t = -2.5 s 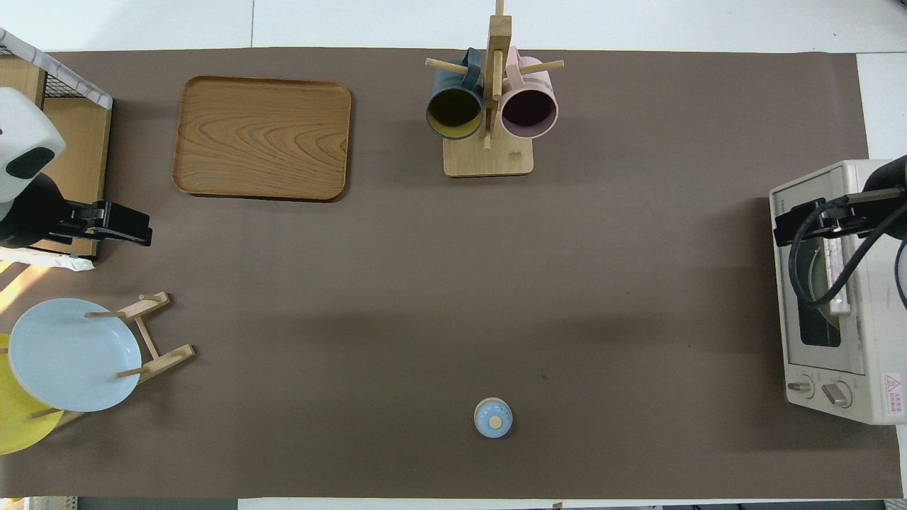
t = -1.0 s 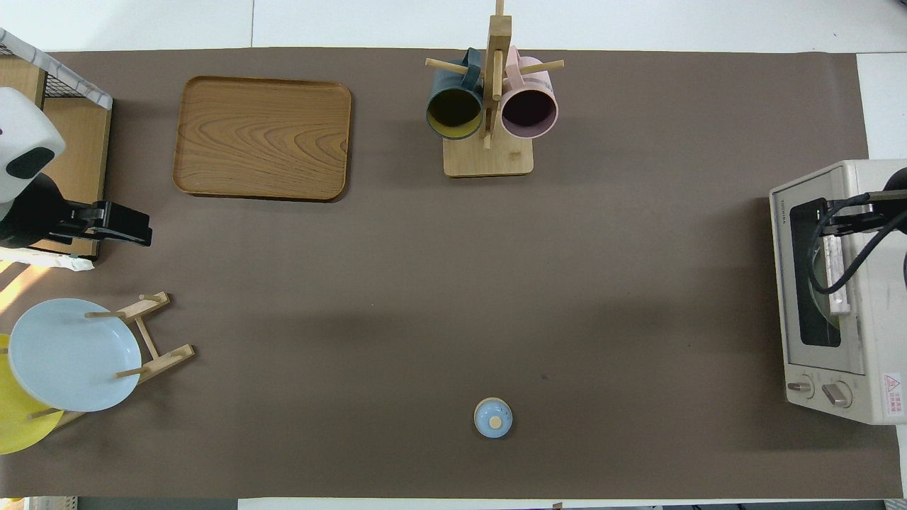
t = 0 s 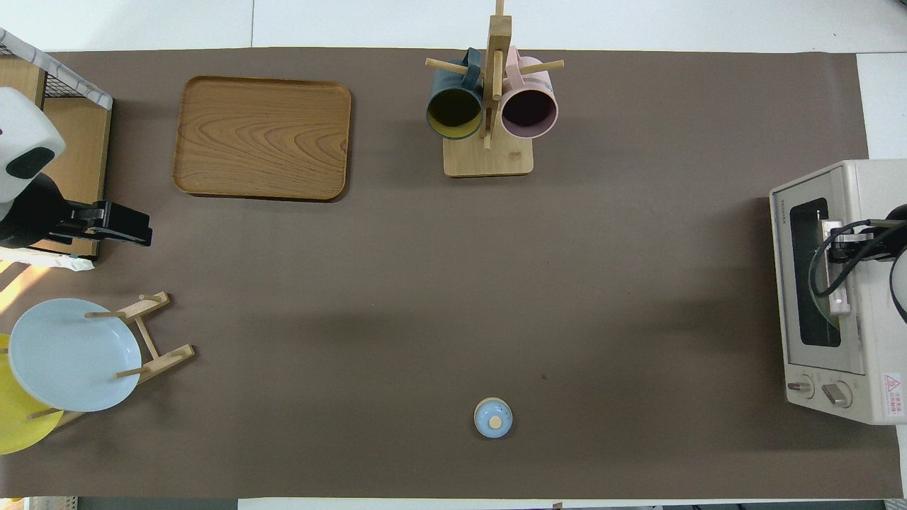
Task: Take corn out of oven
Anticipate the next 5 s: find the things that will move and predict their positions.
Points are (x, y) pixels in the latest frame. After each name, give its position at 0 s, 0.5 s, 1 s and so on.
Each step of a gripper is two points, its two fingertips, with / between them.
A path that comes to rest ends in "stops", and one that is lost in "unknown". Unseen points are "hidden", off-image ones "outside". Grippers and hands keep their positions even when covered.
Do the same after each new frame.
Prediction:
pale green plate: (808, 278) (808, 278) hidden hidden hidden hidden hidden hidden (808, 278) (807, 279) (789, 277)
toaster oven door with glass window: (818, 271) (808, 271) (785, 272) (763, 273) (745, 276) (737, 278) stops
robot's right gripper: (839, 253)/(839, 253) (834, 256)/(834, 256) (799, 257)/(798, 257) (727, 262)/(726, 261) (688, 266)/(687, 266) (681, 266)/(681, 266) (696, 258)/(667, 257) (771, 267)/(739, 263) (770, 279)/(743, 276) (763, 282)/(749, 281) (753, 284)/(750, 284)

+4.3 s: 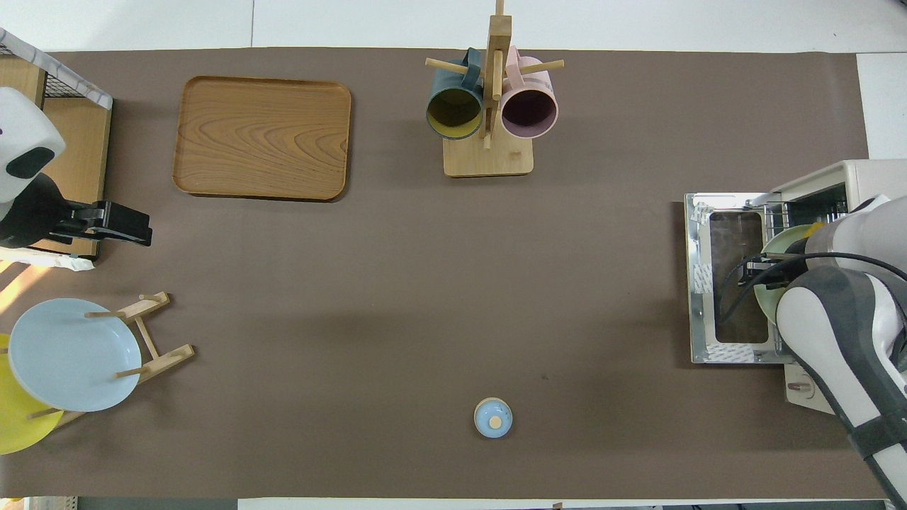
yellow corn cob: (808, 273) (805, 276) hidden hidden (554, 288) (527, 293) (503, 297) hidden (502, 300) stops
pale green plate: (808, 278) (806, 282) (763, 270) hidden (548, 289) (524, 294) (503, 299) stops
robot's left gripper: (141, 235)/(67, 234) (141, 235)/(67, 234) (141, 235)/(67, 234) (141, 235)/(67, 234) (141, 235)/(66, 234) (139, 235)/(64, 234) (139, 235)/(64, 235) (158, 230)/(85, 228) (300, 250)/(236, 237) (461, 275)/(405, 264) (520, 312)/(470, 297)
robot's right gripper: (769, 280)/(743, 277) (757, 285)/(750, 285) (716, 282)/(713, 283) (640, 275)/(639, 275) (518, 281)/(516, 280) (463, 290)/(462, 290) (459, 283)/(442, 280) (531, 260)/(530, 260) (642, 270)/(641, 270) (674, 273)/(673, 273) (685, 275)/(684, 275)

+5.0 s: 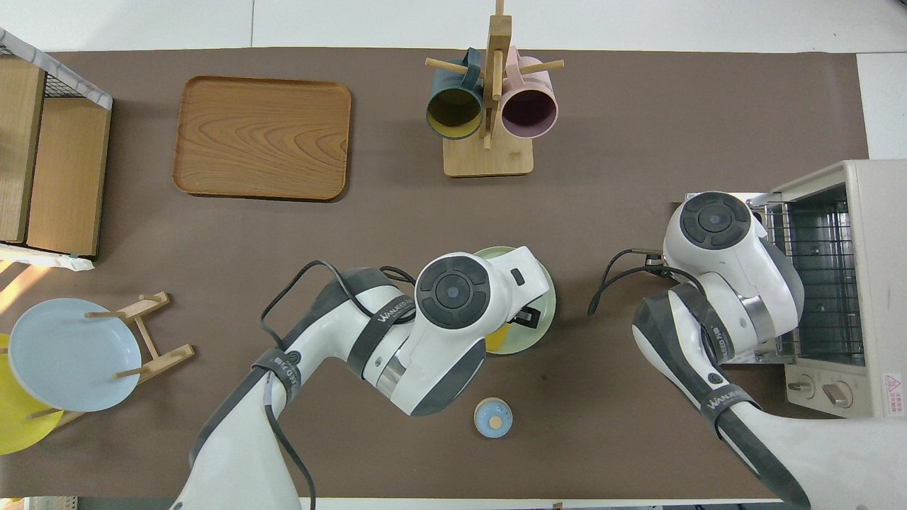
yellow corn cob: (502, 300) (502, 300) (501, 300) (499, 297) (494, 287) (430, 249) (322, 191) (240, 140) (253, 126) stops
toaster oven door with glass window: (737, 278) (757, 274) (801, 271) (818, 271) stops
robot's left gripper: (518, 311)/(467, 295) (525, 312)/(477, 297) (526, 314)/(478, 298) (522, 315)/(483, 302) (501, 297)/(473, 290) (431, 245)/(400, 242) (270, 181)/(240, 182) (257, 144)/(230, 145) (265, 133)/(239, 134) (273, 134)/(226, 136) (195, 137)/(137, 142)
robot's right gripper: (684, 275)/(684, 275) (714, 272)/(714, 272) (819, 268)/(818, 268) (837, 269)/(836, 269) (834, 268)/(834, 268) (816, 250)/(784, 250) (824, 234)/(746, 238) stops

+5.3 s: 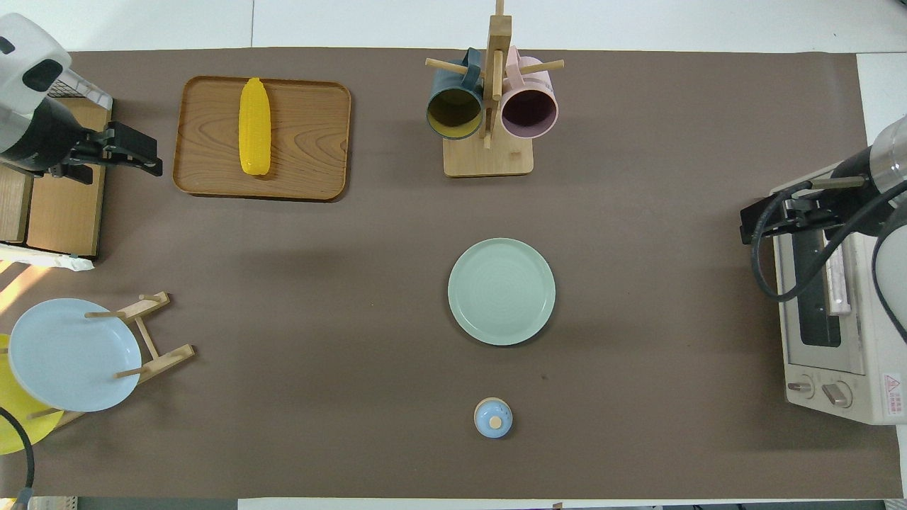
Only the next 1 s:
robot's left gripper: (154, 165)/(88, 173) (140, 230)/(71, 238) (152, 241)/(77, 243)

